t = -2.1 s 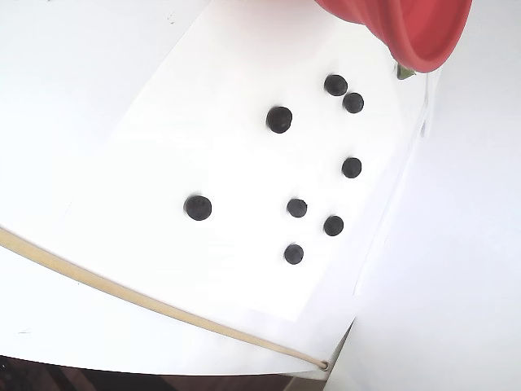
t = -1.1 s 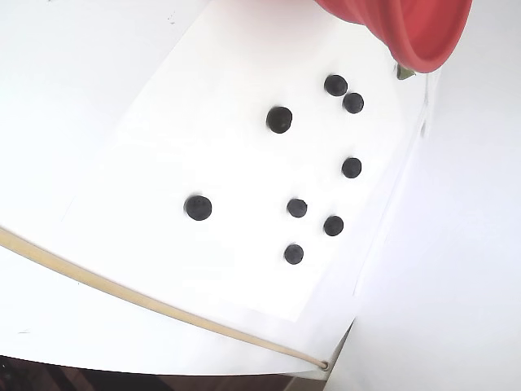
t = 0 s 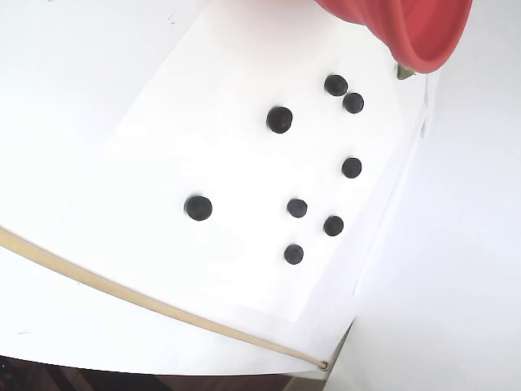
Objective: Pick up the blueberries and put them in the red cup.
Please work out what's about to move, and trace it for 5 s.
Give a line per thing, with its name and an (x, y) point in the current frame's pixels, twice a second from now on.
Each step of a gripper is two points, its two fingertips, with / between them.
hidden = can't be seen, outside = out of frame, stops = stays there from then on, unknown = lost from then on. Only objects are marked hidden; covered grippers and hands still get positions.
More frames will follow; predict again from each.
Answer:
black gripper with pink fingertips: outside outside outside outside (384, 380)/(409, 389) (342, 373)/(368, 389) (308, 334)/(334, 353) (258, 319)/(291, 333) (222, 295)/(259, 305) (185, 272)/(227, 277) (173, 247)/(214, 252)

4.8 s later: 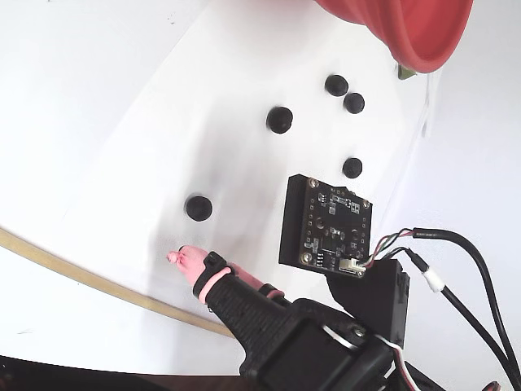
black gripper with pink fingertips: (174, 255)/(216, 260) (170, 235)/(213, 241) (167, 215)/(209, 221) (164, 198)/(207, 205) (168, 196)/(207, 202) (171, 195)/(206, 201) (171, 199)/(203, 204) (178, 204)/(208, 208) (208, 202)/(238, 207) (246, 197)/(277, 205) (290, 189)/(319, 197)

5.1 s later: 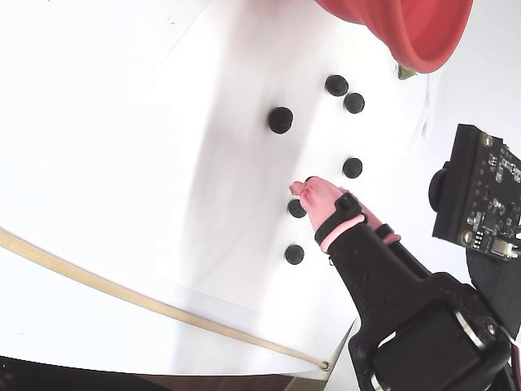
black gripper with pink fingertips: (299, 187)/(328, 195) (331, 156)/(360, 169) (411, 110)/(429, 133) (450, 72)/(462, 103) (434, 28)/(447, 59) (449, 0)/(461, 32) (441, 11)/(453, 45) (501, 55)/(507, 93) (466, 105)/(475, 138) (429, 145)/(441, 174) (407, 171)/(418, 197)

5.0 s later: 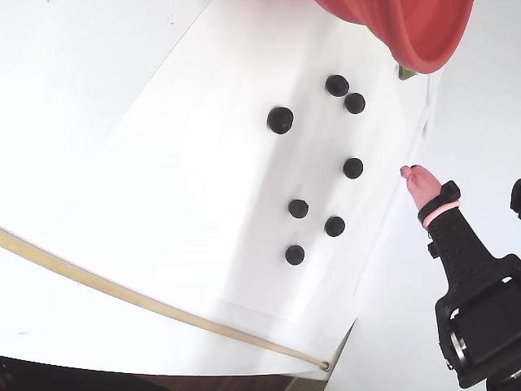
black gripper with pink fingertips: (407, 171)/(418, 197) (388, 173)/(400, 200) (345, 172)/(360, 195) (309, 167)/(325, 189) (285, 153)/(300, 174) (279, 129)/(293, 150) (273, 112)/(287, 134) (268, 105)/(282, 128) (263, 102)/(279, 125) (265, 103)/(279, 125) (263, 109)/(277, 130)

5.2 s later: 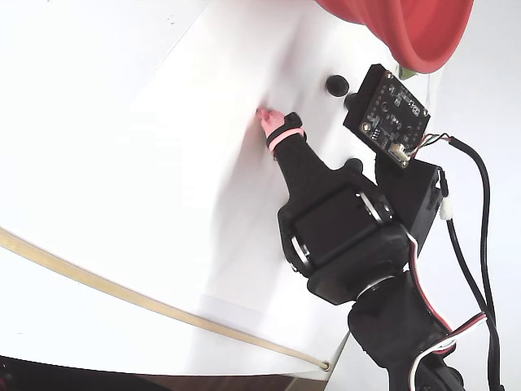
large dark blueberry: hidden hidden hidden (351, 138) (374, 132) (413, 123) (441, 114) (472, 93) hidden hidden hidden
black gripper with pink fingertips: (262, 112)/(275, 133) (281, 128)/(294, 148) (304, 133)/(317, 154) (325, 123)/(337, 147) (355, 108)/(367, 136) (396, 96)/(408, 129) (427, 85)/(435, 121) (461, 61)/(465, 101) (463, 23)/(468, 68) (454, 16)/(461, 63) (461, 34)/(466, 78)

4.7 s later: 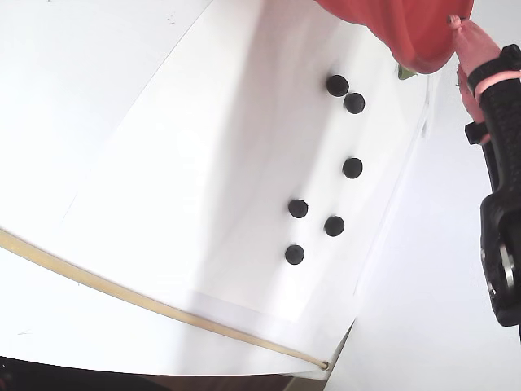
black gripper with pink fingertips: (455, 21)/(462, 68) (466, 42)/(470, 85) (483, 71)/(484, 110) (487, 100)/(488, 136) (471, 116)/(473, 151) (426, 122)/(433, 156) (378, 124)/(391, 158) (363, 109)/(378, 149) (355, 93)/(369, 134) (344, 84)/(358, 124) (344, 70)/(357, 113)

